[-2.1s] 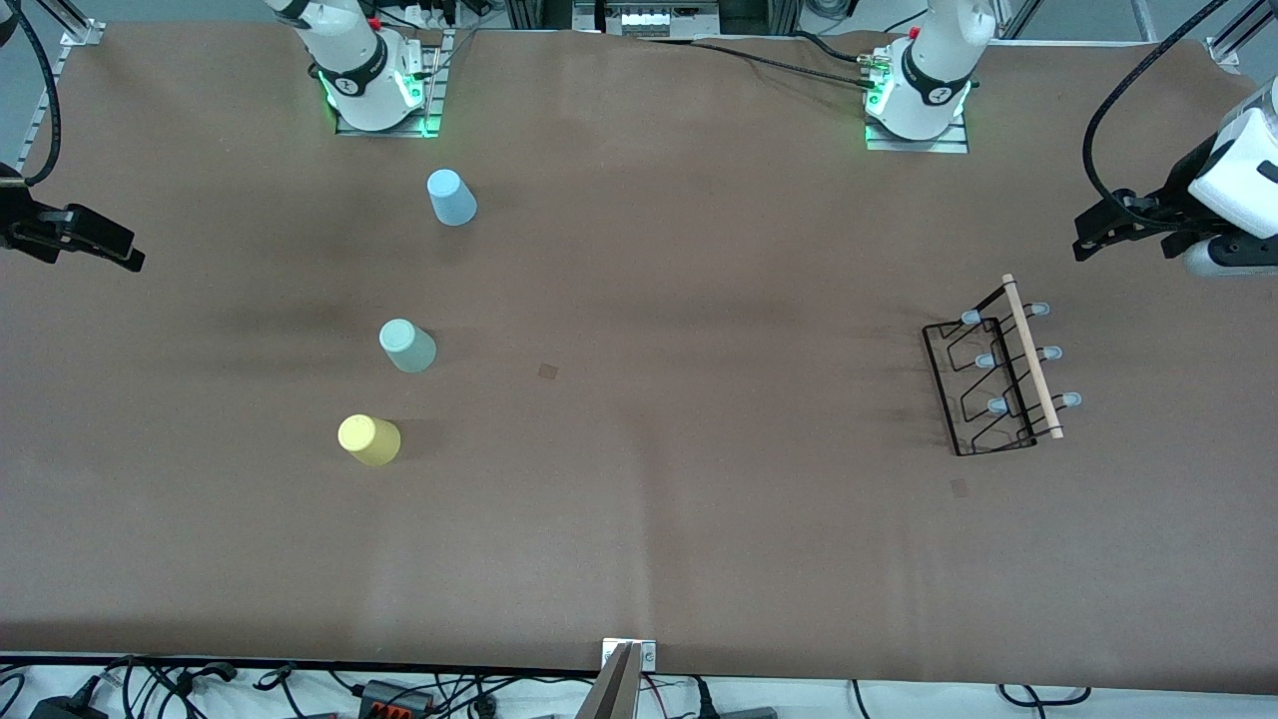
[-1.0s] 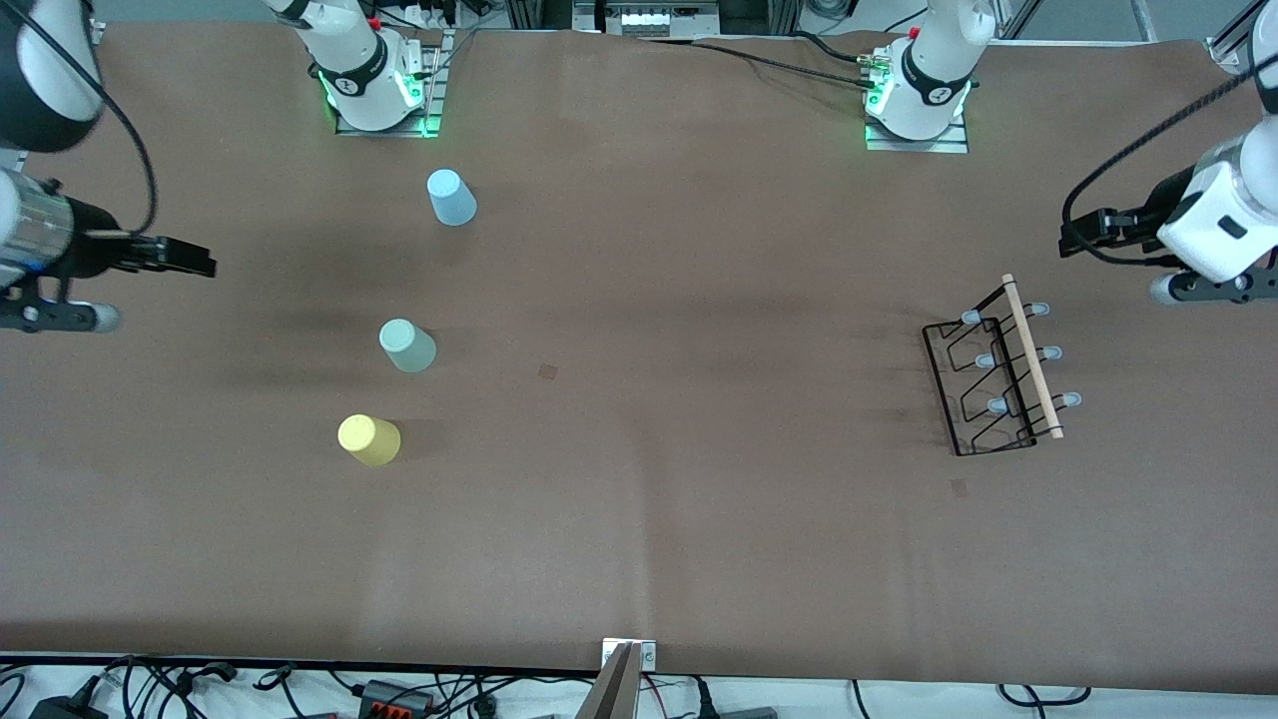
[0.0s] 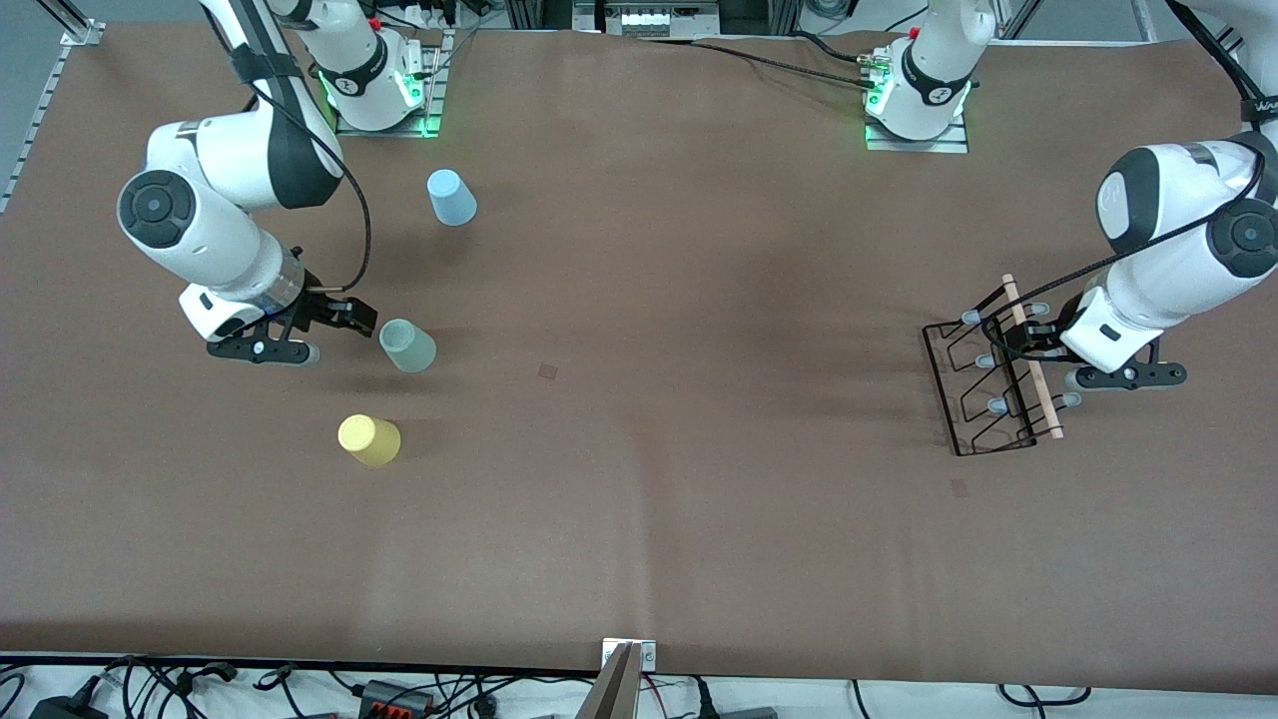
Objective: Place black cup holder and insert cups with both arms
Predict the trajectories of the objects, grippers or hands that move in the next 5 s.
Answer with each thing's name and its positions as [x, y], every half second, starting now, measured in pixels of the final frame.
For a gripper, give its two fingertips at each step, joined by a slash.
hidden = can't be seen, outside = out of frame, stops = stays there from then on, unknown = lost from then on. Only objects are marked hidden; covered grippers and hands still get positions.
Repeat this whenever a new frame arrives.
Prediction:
black wire cup holder with wooden handle: [996, 372] [999, 375] [973, 383] [866, 379] [725, 353] [668, 337] [653, 330] stops
pale green cup: [407, 346] [407, 346] [407, 346] [407, 346] [406, 347] [394, 345] [383, 342] [423, 317] [542, 253] [613, 231] [620, 250]
robot's left gripper: [1014, 353]/[1067, 350] [1019, 349]/[1032, 348] [1014, 360]/[1026, 360] [865, 344]/[876, 345] [715, 309]/[726, 310] [652, 297]/[662, 298] [648, 309]/[678, 313] [683, 323]/[746, 326] [834, 330]/[904, 339] [990, 341]/[1064, 349] [1091, 355]/[1168, 356]
robot's right gripper: [308, 327]/[366, 331] [367, 344]/[420, 350] [369, 340]/[420, 346] [370, 335]/[421, 341] [380, 338]/[415, 342] [369, 333]/[405, 337] [354, 332]/[392, 336] [373, 310]/[412, 316] [522, 225]/[558, 238] [599, 210]/[633, 225] [599, 229]/[632, 244]

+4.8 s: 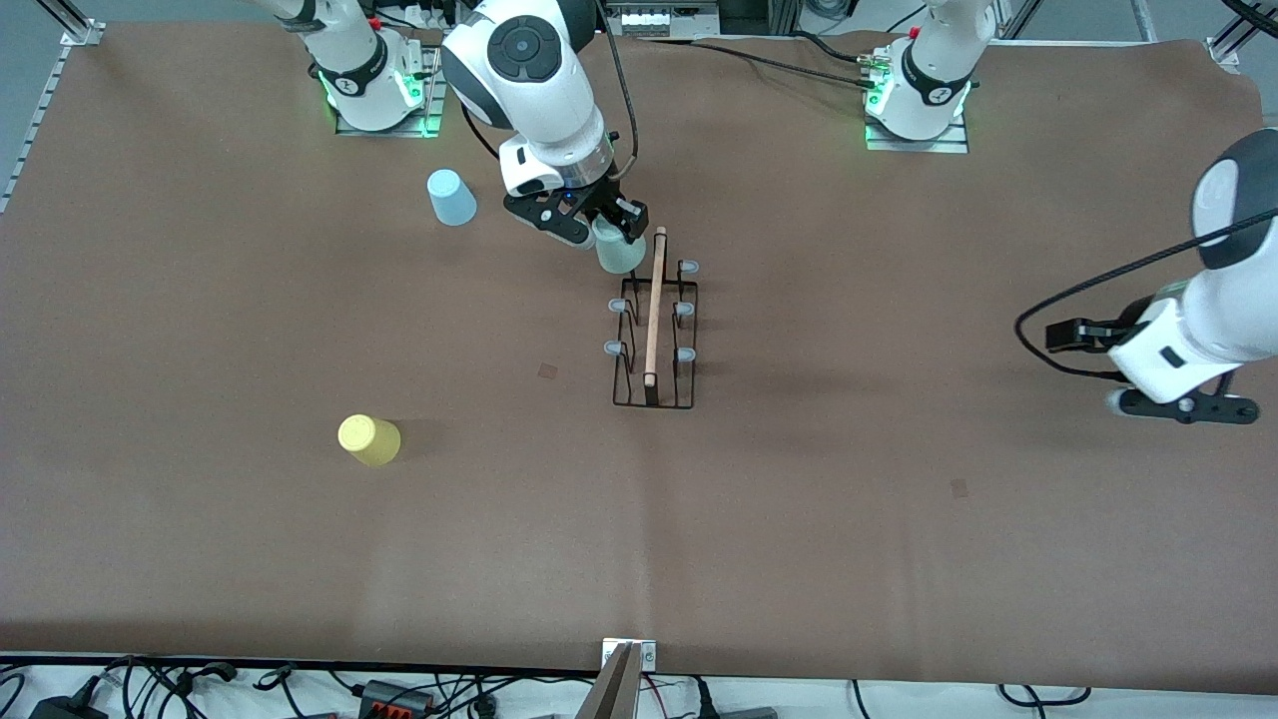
pale green cup: [619, 244] [622, 258] [625, 271] stops
yellow cup: [369, 439] [369, 439] [369, 439] [369, 439] [369, 439] [369, 439] [369, 439] [369, 443] [439, 405] [566, 341] [614, 337]
robot's left gripper: [1052, 344]/[1126, 349] [1117, 355]/[1196, 355] [1146, 306]/[1229, 301] [1106, 277]/[1190, 275] [1084, 259]/[1167, 260] stops
robot's right gripper: [598, 222]/[631, 238] [598, 234]/[634, 251] [538, 279]/[591, 299] [359, 372]/[418, 377] [326, 428]/[383, 421] [334, 435]/[390, 424] [332, 434]/[386, 425] [341, 436]/[379, 429] [392, 403]/[433, 403] [560, 304]/[600, 316] [595, 311]/[633, 324]

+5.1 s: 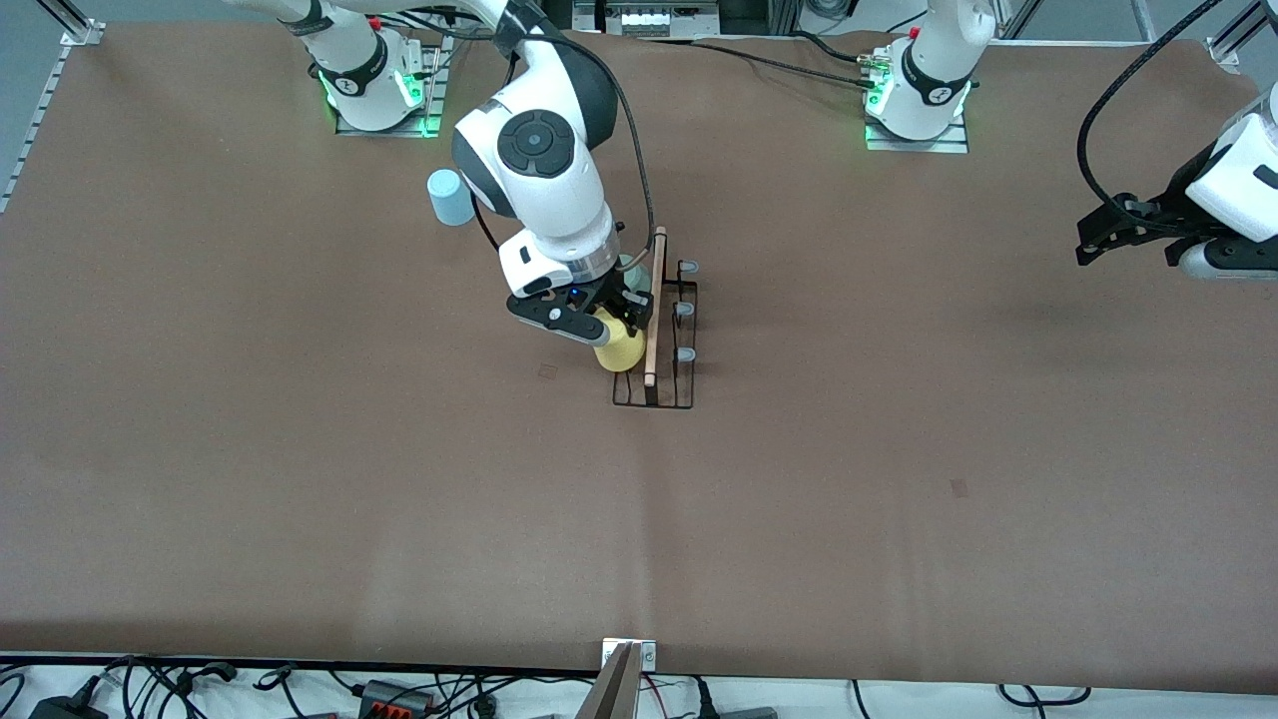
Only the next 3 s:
robot's right gripper: [595, 318]/[633, 330] [592, 326]/[636, 340] [475, 326]/[536, 346] [127, 285]/[199, 306] [105, 253]/[178, 273] [112, 263]/[188, 274] [106, 267]/[183, 276]

